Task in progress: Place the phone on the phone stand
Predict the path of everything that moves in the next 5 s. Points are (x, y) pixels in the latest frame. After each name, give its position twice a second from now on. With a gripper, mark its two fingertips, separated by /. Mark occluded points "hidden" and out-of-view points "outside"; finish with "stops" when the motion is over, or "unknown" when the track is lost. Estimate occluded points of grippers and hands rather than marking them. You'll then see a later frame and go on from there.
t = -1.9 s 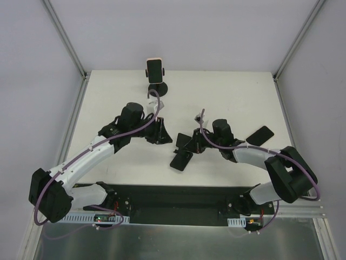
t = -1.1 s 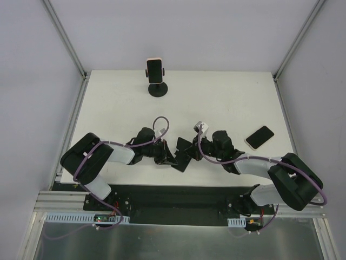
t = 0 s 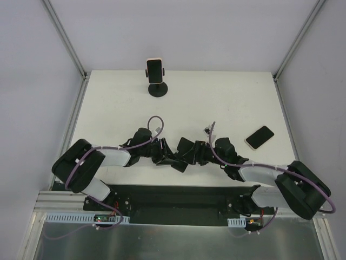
black folding phone stand: (183, 154) (183, 154) (183, 154) (183, 154) (183, 154) (187, 143) (188, 101) (180, 89) stops
robot's left gripper: (174, 162)/(178, 159) (155, 148)/(165, 145) (151, 120)/(163, 123) (141, 109)/(157, 113) (136, 115)/(152, 118) (134, 115)/(151, 119) (134, 115)/(150, 119) (135, 116)/(151, 120) (135, 117)/(151, 120) (136, 117)/(152, 121) (138, 117)/(154, 121)
robot's right gripper: (180, 158)/(188, 157) (180, 154)/(197, 158) (178, 146)/(196, 155) (178, 143)/(195, 152) (178, 143)/(193, 151) (184, 133)/(197, 137) (185, 91)/(198, 91) (174, 80)/(186, 79) (176, 79)/(188, 79) (179, 74)/(196, 74) (239, 120)/(256, 130)

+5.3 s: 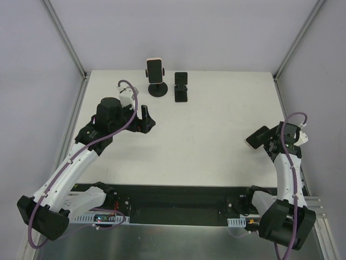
black phone with pale rim: (259, 137) (259, 137) (259, 137) (260, 137) (261, 137) (262, 137) (263, 137) (257, 136) (244, 137) (242, 136) (240, 136)
robot's right gripper: (261, 140)/(272, 157) (261, 125)/(271, 140) (258, 130)/(267, 145) (253, 131)/(264, 144) (254, 133)/(266, 145) (252, 134)/(267, 144) (254, 134)/(270, 144) (254, 135)/(266, 142) (234, 133)/(250, 140) (234, 132)/(250, 138) (237, 136)/(246, 139)

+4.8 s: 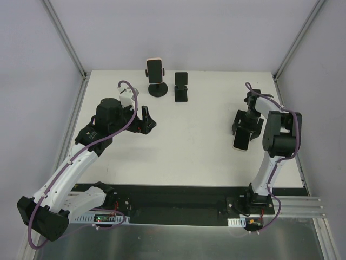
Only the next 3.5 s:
black phone with pale rim: (243, 136) (233, 129) (194, 82) (181, 74) stops
robot's right gripper: (235, 134)/(250, 140) (230, 131)/(241, 133) (190, 80)/(202, 82) (176, 73)/(188, 74) (177, 75)/(189, 75) (174, 76)/(190, 76) (186, 76)/(205, 74) (216, 151)/(233, 148)

